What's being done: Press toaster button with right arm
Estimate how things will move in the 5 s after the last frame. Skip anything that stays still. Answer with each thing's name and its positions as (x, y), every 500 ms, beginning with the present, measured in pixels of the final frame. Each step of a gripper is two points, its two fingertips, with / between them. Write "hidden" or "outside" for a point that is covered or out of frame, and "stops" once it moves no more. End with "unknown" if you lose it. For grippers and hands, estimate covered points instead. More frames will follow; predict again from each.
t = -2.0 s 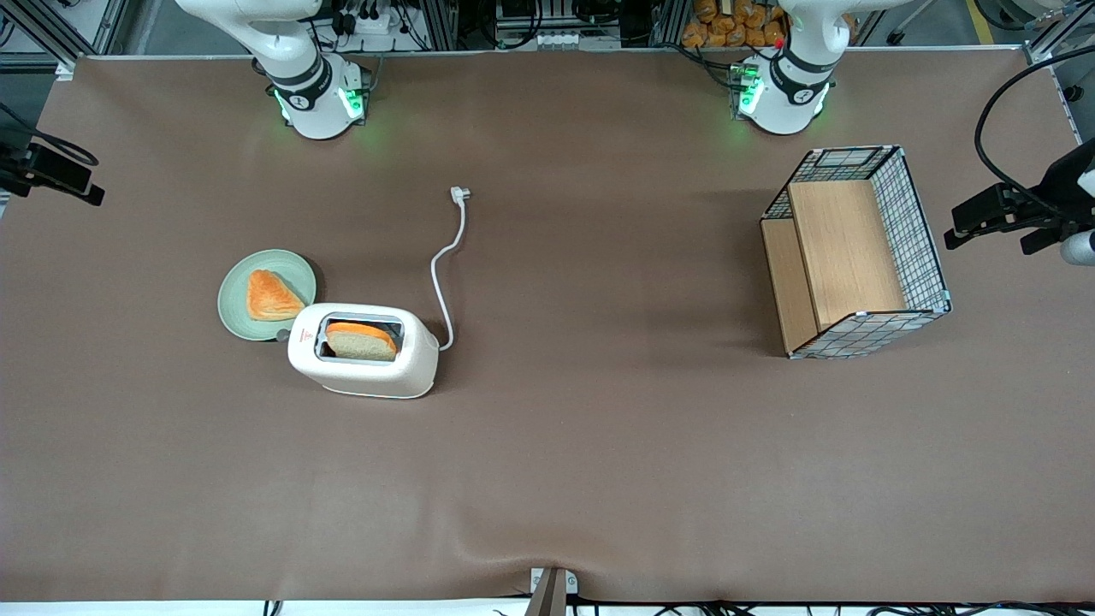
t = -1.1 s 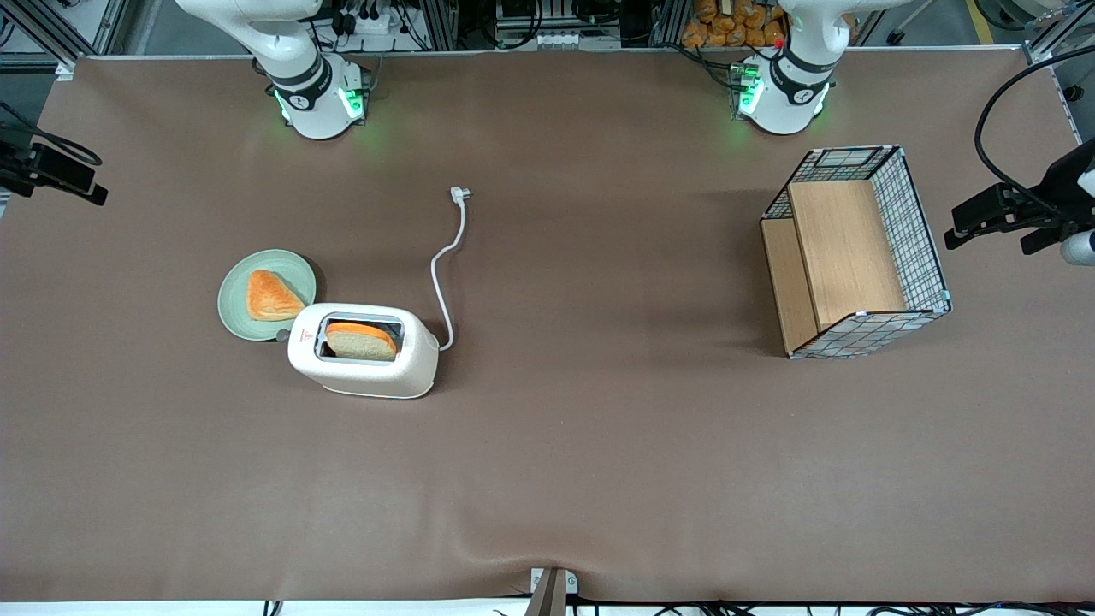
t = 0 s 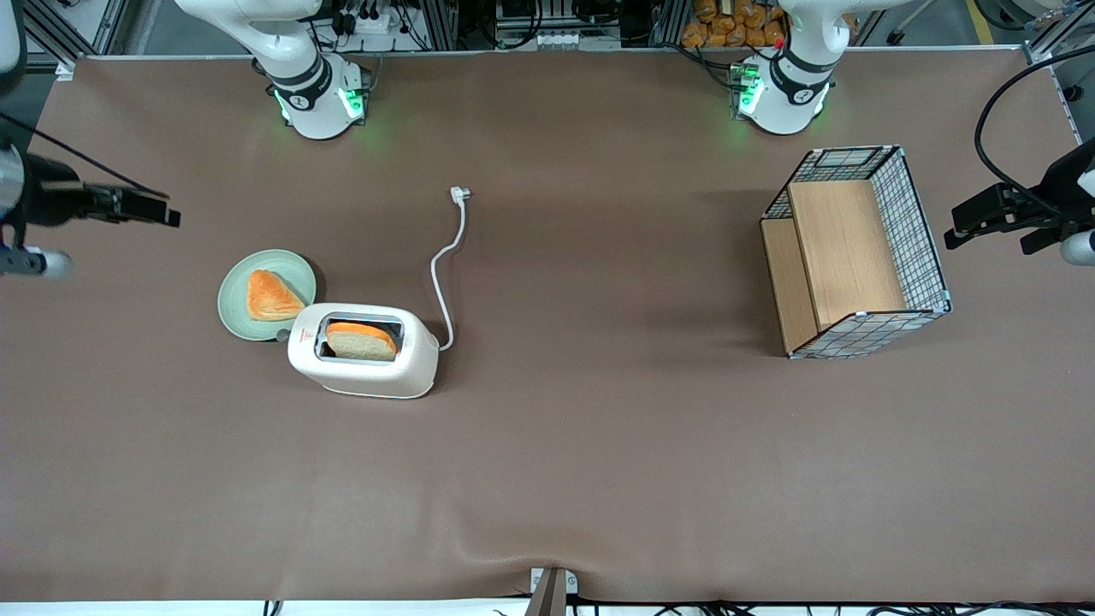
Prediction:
gripper: (125, 217)/(178, 220) (167, 238)/(197, 241) (214, 254)/(215, 254) (238, 264)/(239, 264) (253, 279)/(254, 279) (267, 307)/(267, 307) (280, 317)/(281, 316) (279, 328)/(279, 328) (282, 332)/(282, 332) stops

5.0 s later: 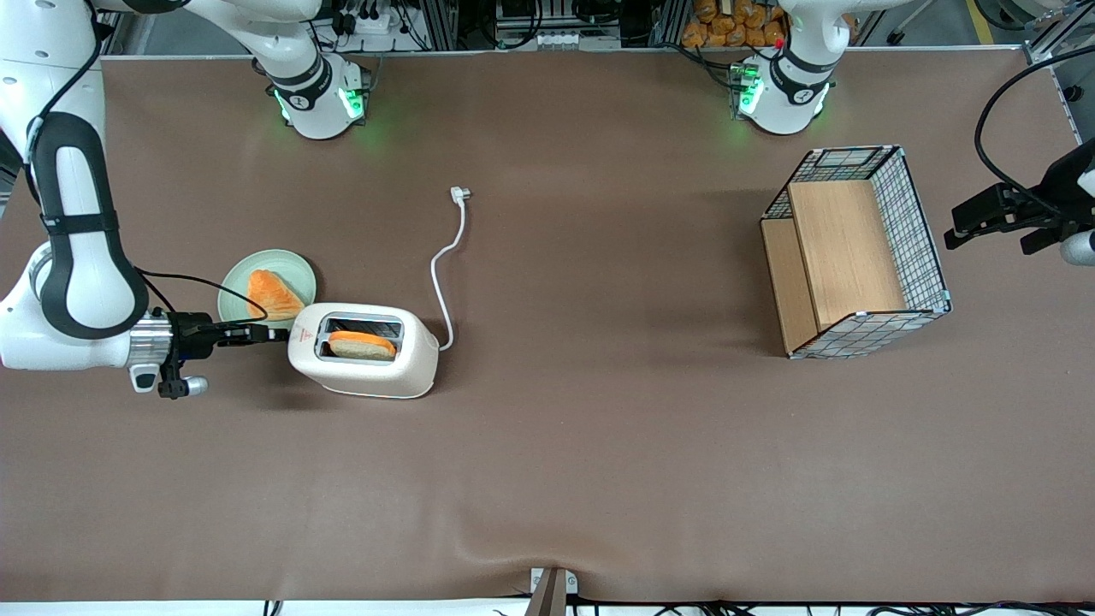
gripper: (287, 334)/(288, 334) (293, 337)/(294, 337) (296, 339)/(297, 339) (298, 341)/(298, 341) (297, 344)/(298, 344) (286, 364)/(286, 364) (250, 391)/(263, 391) (183, 432)/(219, 432) (173, 457)/(217, 455) (134, 445)/(184, 440) (116, 361)/(164, 357)

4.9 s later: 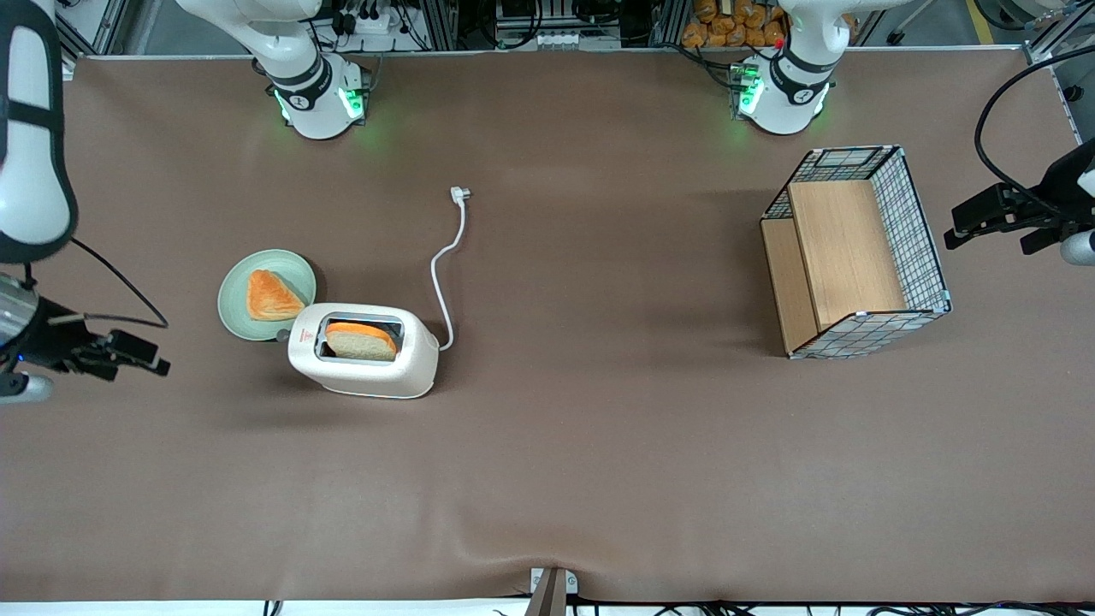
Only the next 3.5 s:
gripper: (118, 376)/(167, 371) (125, 285)/(181, 284) (110, 238)/(171, 237) (69, 201)/(133, 203) (76, 183)/(140, 188) (72, 185)/(136, 191) (71, 200)/(135, 206) (69, 218)/(132, 225)

